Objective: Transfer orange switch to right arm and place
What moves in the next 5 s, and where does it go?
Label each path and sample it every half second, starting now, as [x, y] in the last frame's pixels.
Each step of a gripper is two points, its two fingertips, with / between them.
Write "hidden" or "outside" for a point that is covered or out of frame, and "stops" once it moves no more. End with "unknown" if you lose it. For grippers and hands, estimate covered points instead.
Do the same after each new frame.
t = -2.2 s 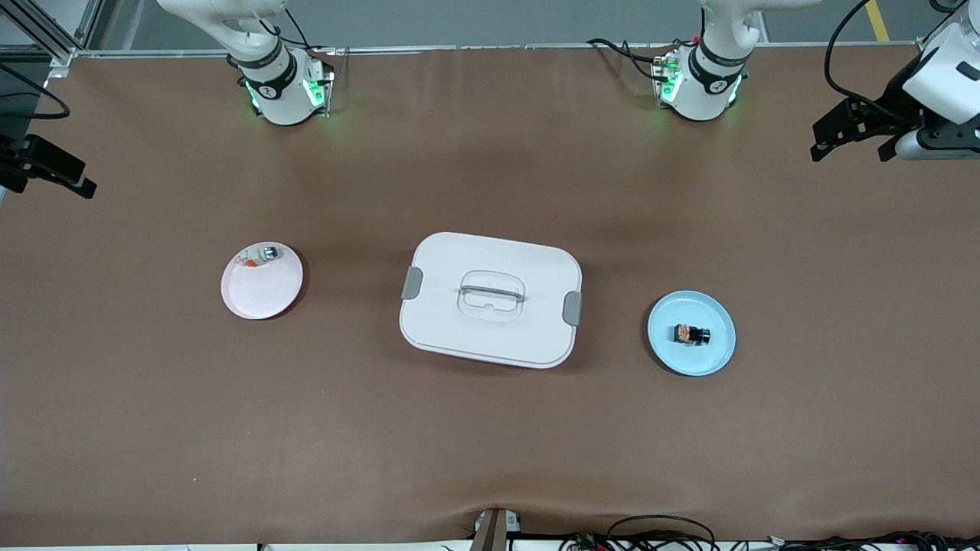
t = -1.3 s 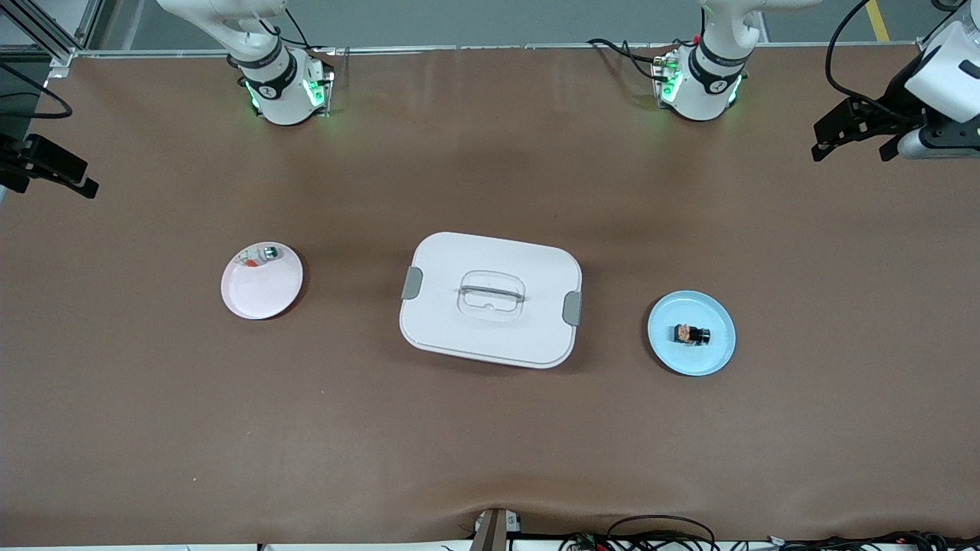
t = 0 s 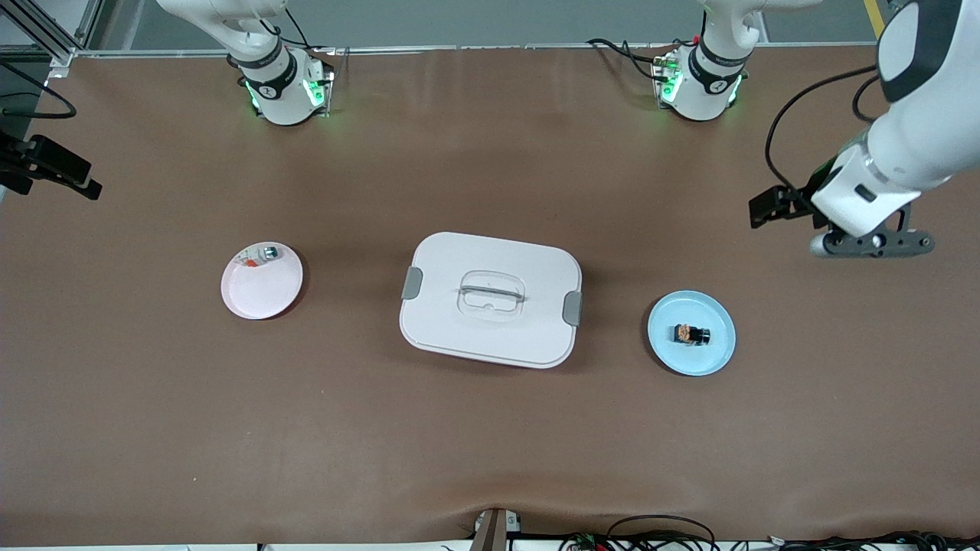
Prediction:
robot's left gripper: [755, 221]/[813, 221] [733, 266]/[786, 266] [716, 298]/[766, 298] [698, 321]/[745, 323] [688, 326]/[733, 329] [684, 327]/[728, 331] [679, 331]/[721, 336] [675, 333]/[717, 338] stops

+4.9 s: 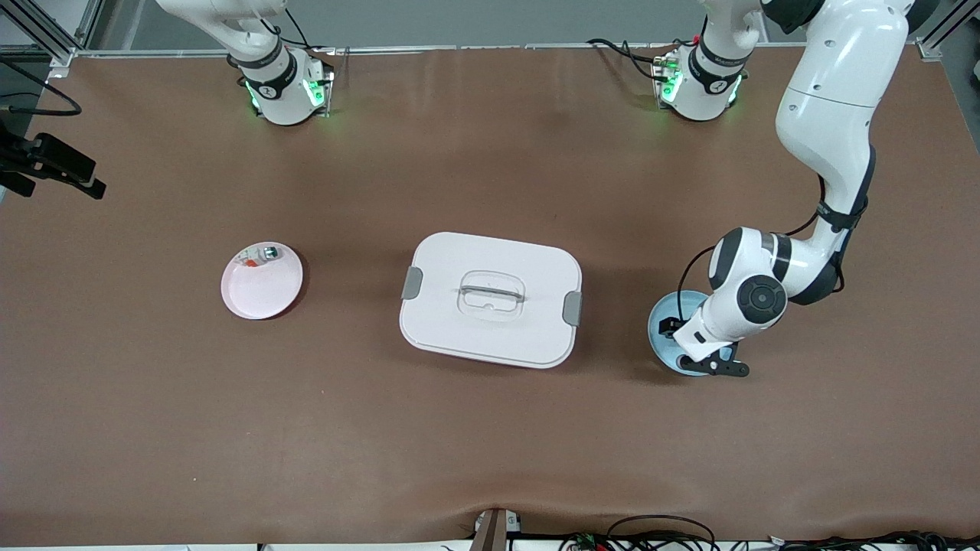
orange and black switch: hidden hidden hidden hidden hidden [688, 332] [693, 326] [713, 314] [732, 299] [742, 288] [751, 277]
robot's left gripper: [670, 334]/[710, 339] [674, 336]/[704, 339] [673, 336]/[704, 339] [674, 336]/[704, 339] [678, 340]/[709, 343] [680, 341]/[712, 340] [686, 331]/[719, 327] [702, 320]/[734, 313] [727, 299]/[758, 289] [748, 290]/[772, 277] [743, 290]/[761, 270]

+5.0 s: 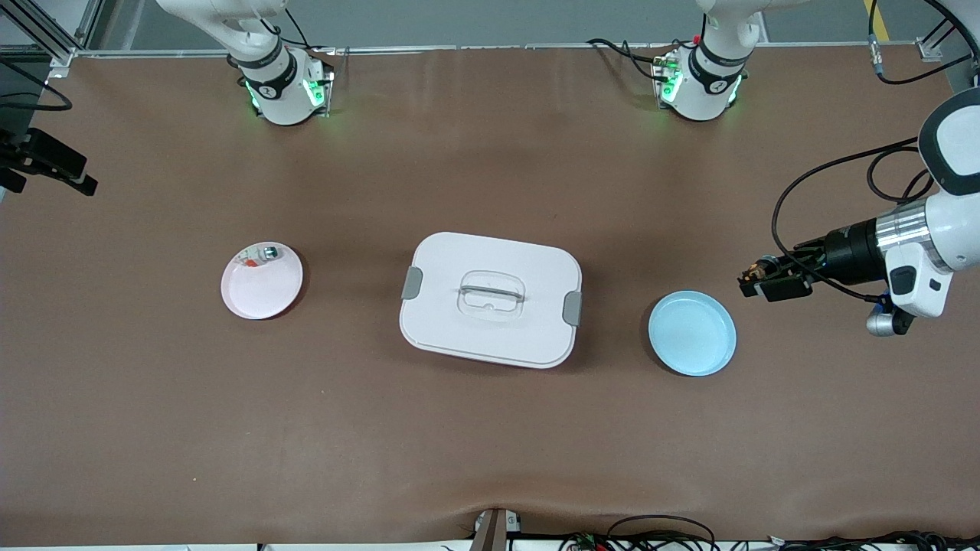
orange and black switch: [752, 277] [728, 269] [705, 261] [681, 253] [647, 236] [602, 209] [557, 182] [522, 176] [486, 170] stops
robot's left gripper: [744, 290]/[761, 270] [719, 287]/[735, 262] [697, 281]/[711, 251] [674, 272]/[685, 237] [643, 257]/[654, 220] [602, 230]/[613, 190] [548, 199]/[560, 159] [498, 192]/[512, 154] [479, 189]/[493, 151] stops
robot's right gripper: [25, 186]/[92, 189] [32, 185]/[98, 187] [66, 186]/[124, 182] [79, 176]/[132, 172] [170, 163]/[213, 158] [314, 167]/[349, 156] [415, 166]/[456, 149] [469, 178]/[512, 168] [478, 175]/[522, 169] [484, 177]/[519, 171] [488, 181]/[505, 178]

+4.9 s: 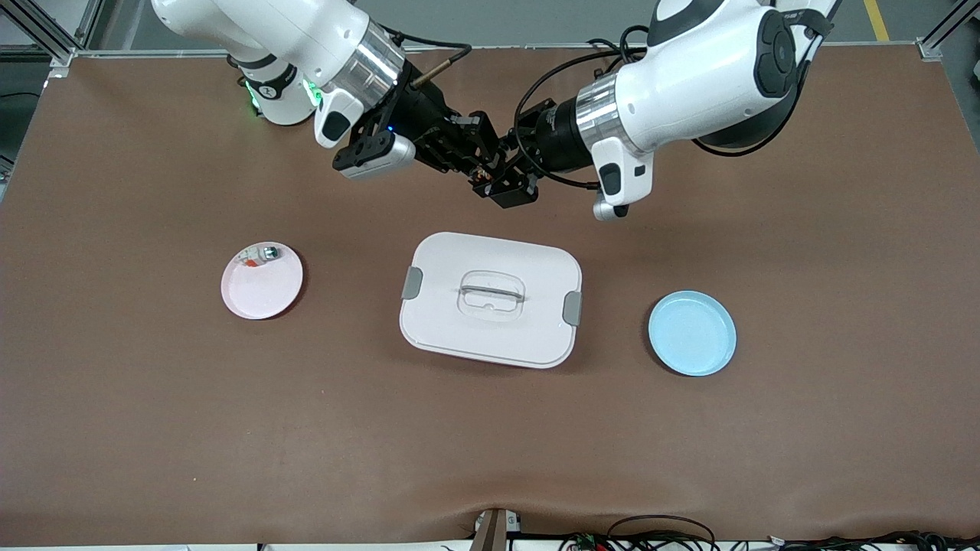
orange and black switch: [484, 170] [484, 170] [484, 170] [476, 176] [468, 183] [432, 196] [375, 210] [333, 216] [309, 204] hidden hidden
robot's left gripper: [478, 190]/[492, 152] [478, 190]/[492, 152] [478, 190]/[493, 153] [480, 197]/[500, 147] [481, 197]/[500, 148] [490, 206]/[508, 156] [503, 218]/[521, 169] [524, 222]/[539, 173] [536, 217]/[553, 172] [553, 212]/[576, 172] [575, 208]/[603, 175]
robot's right gripper: [488, 181]/[505, 178] [488, 181]/[505, 177] [488, 182]/[505, 178] [489, 181]/[506, 177] [474, 188]/[492, 182] [429, 203]/[448, 194] [365, 216]/[383, 205] [322, 222]/[339, 208] [297, 207]/[312, 192] [292, 219]/[306, 203] [300, 250]/[311, 235]

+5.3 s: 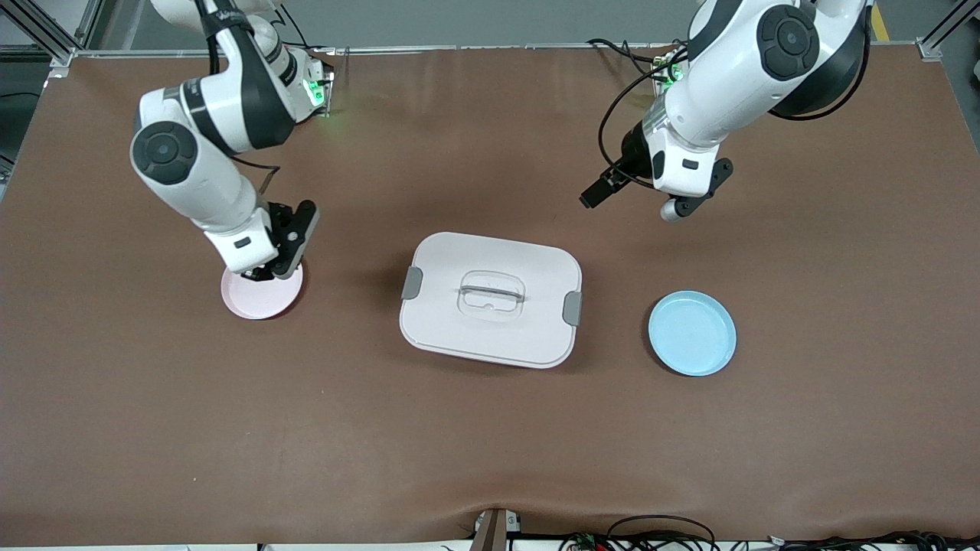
robot's left gripper: [585, 202]/[618, 173] [611, 201]/[649, 177] [633, 202]/[676, 183] [664, 207]/[711, 195] [696, 215]/[747, 208] [722, 226]/[774, 225] [754, 234]/[806, 230] [783, 239]/[837, 233] [802, 239]/[859, 234] [814, 231]/[873, 226] [824, 220]/[885, 215]
robot's right gripper: [284, 268]/[292, 252] [264, 279]/[270, 264] [259, 282]/[265, 267] [245, 290]/[251, 276] [258, 293]/[263, 280] [263, 291]/[268, 278] [262, 297]/[267, 281] [254, 309]/[268, 273] [253, 304]/[267, 268] [250, 296]/[267, 259] [225, 290]/[247, 252]

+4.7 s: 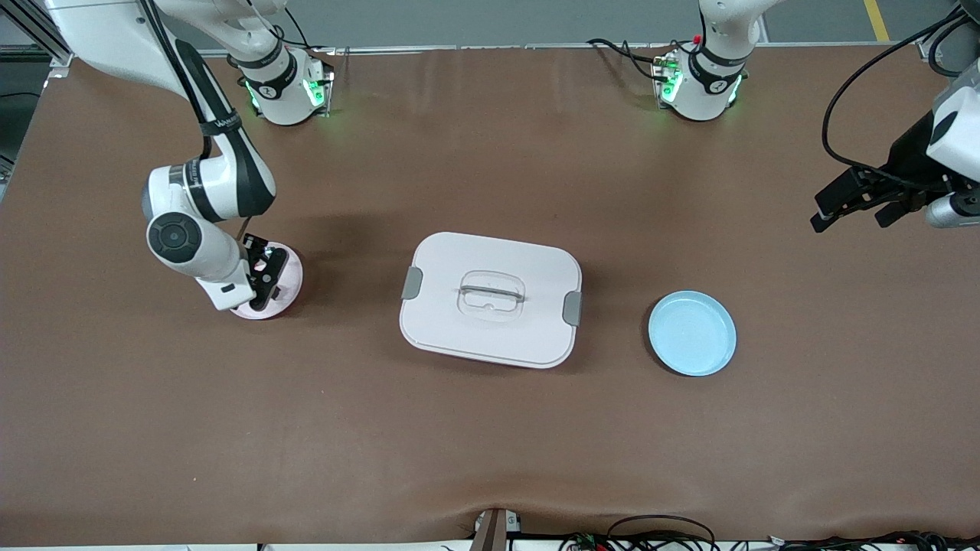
robot's left gripper: [817, 227]/[877, 222] [822, 218]/[883, 214] [824, 214]/[885, 210] [826, 213]/[888, 209] [828, 213]/[890, 208] [823, 208]/[885, 204] [826, 201]/[891, 199] [826, 185]/[891, 183] [830, 174]/[895, 172] [832, 174]/[898, 173] [823, 164]/[887, 162]
robot's right gripper: [242, 296]/[260, 258] [216, 284]/[242, 247] [215, 260]/[253, 232] [192, 231]/[238, 213] [142, 212]/[192, 197] [115, 216]/[170, 204] [94, 215]/[150, 206] [87, 206]/[143, 210] [51, 203]/[109, 210] stops

